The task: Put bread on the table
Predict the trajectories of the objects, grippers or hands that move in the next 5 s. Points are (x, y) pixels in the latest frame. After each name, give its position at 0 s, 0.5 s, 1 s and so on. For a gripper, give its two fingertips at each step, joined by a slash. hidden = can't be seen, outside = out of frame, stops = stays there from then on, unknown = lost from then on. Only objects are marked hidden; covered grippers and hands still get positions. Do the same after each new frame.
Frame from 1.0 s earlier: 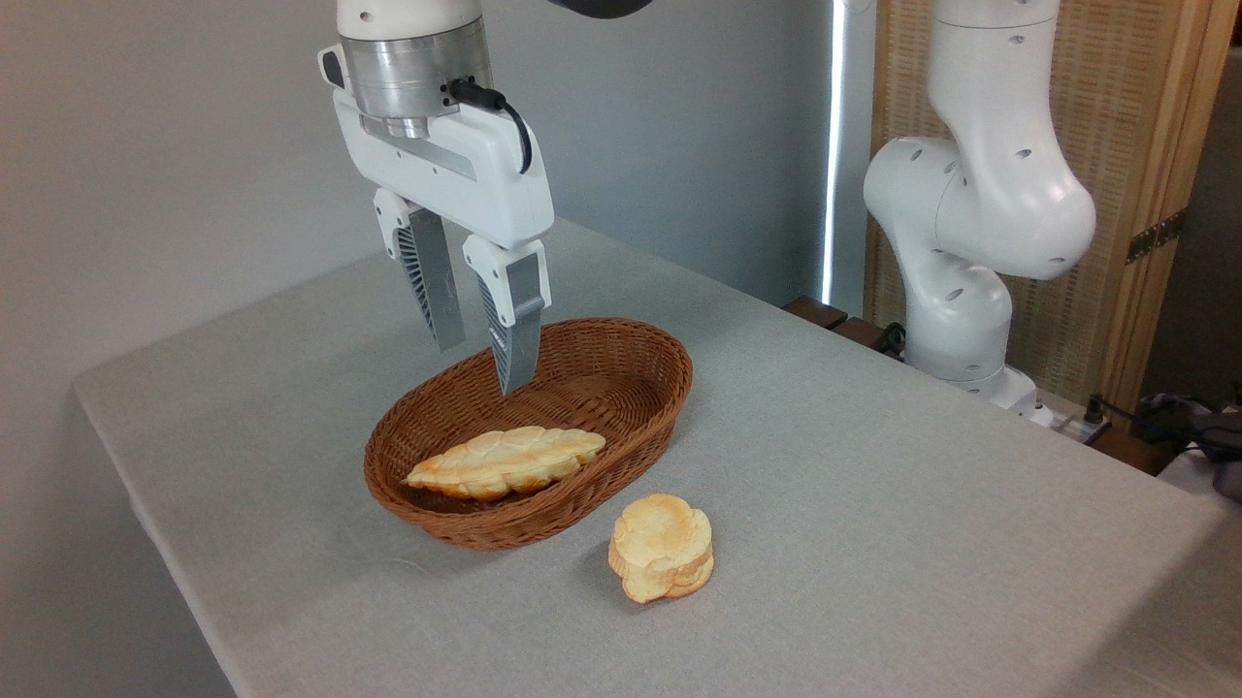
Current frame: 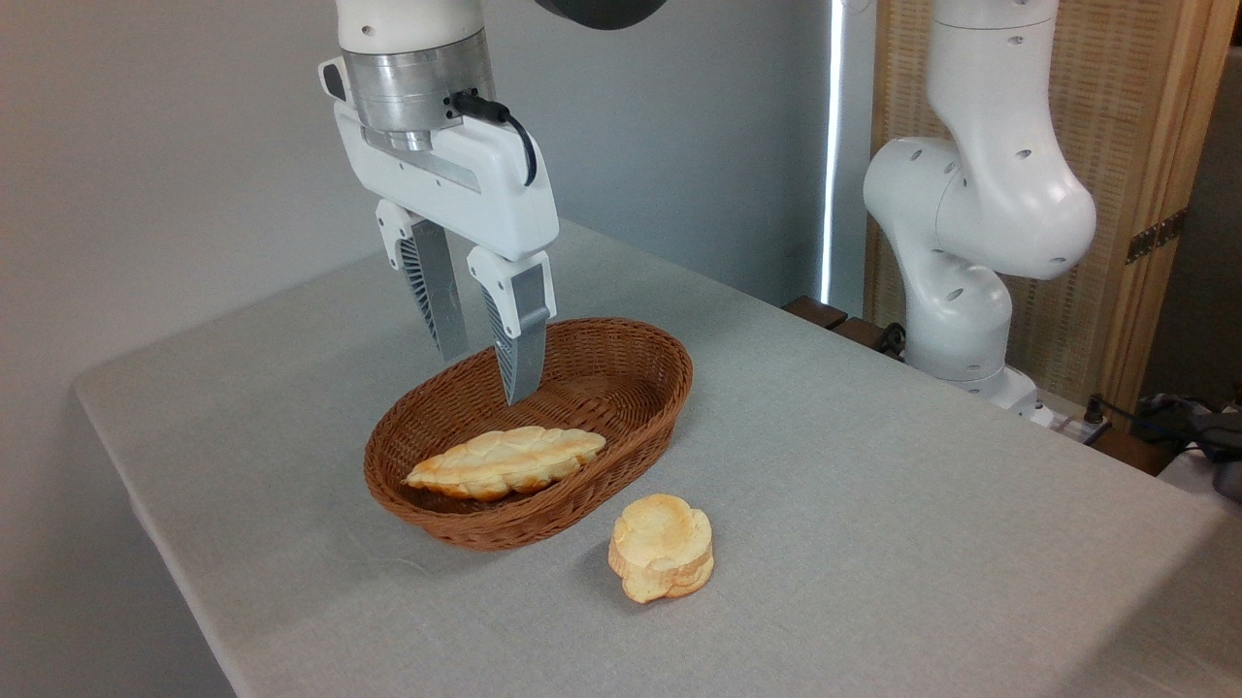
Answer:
long golden bread loaf: (506, 461) (506, 461) (506, 461) (506, 461) (506, 461) (506, 461) (506, 461) (506, 461) (499, 455) (481, 433) (510, 428)
robot gripper: (456, 357)/(518, 401) (456, 357)/(516, 401) (472, 370)/(530, 415) (503, 390)/(538, 436) (513, 412)/(541, 460) (524, 434)/(545, 485) (526, 437)/(542, 479) (527, 439)/(539, 473) (521, 432)/(531, 462) (504, 409)/(516, 438) (534, 405)/(552, 435)

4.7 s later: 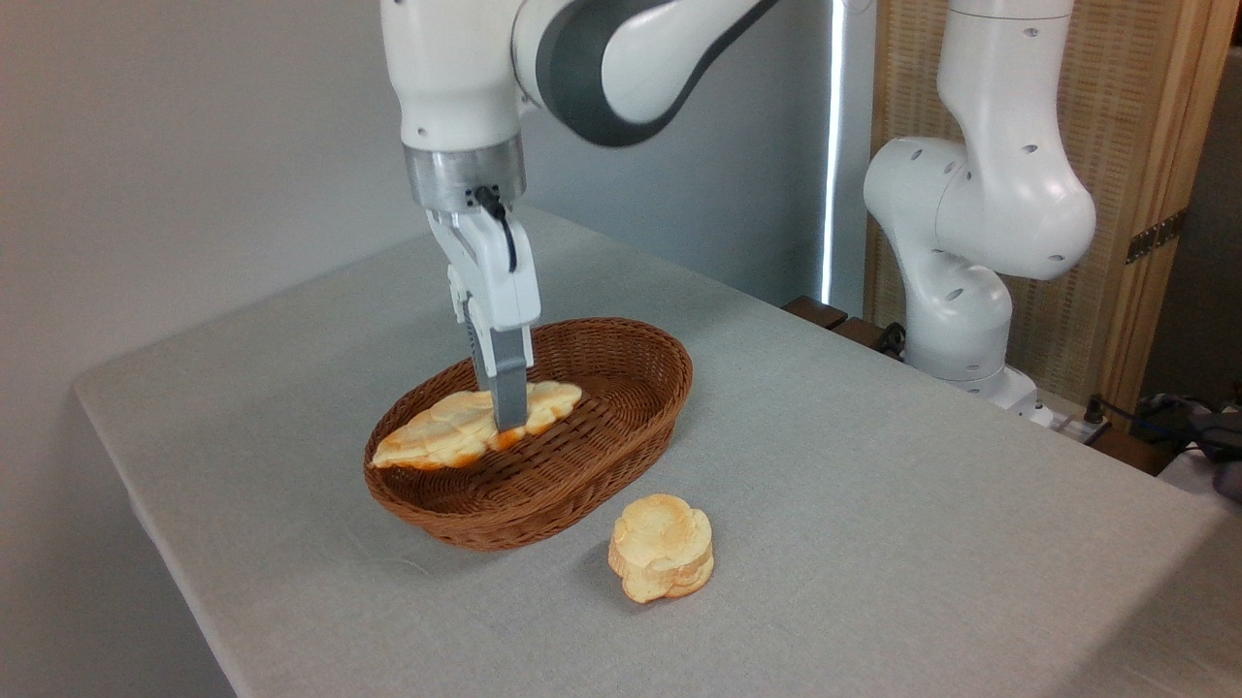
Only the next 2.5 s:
long golden bread loaf: (473, 425) (534, 431) (595, 438) (642, 496) (680, 590) (702, 646)
robot gripper: (497, 399)/(510, 429) (559, 408)/(580, 440) (621, 417)/(649, 451) (644, 414)/(680, 458) (641, 404)/(686, 461) (639, 397)/(689, 463)

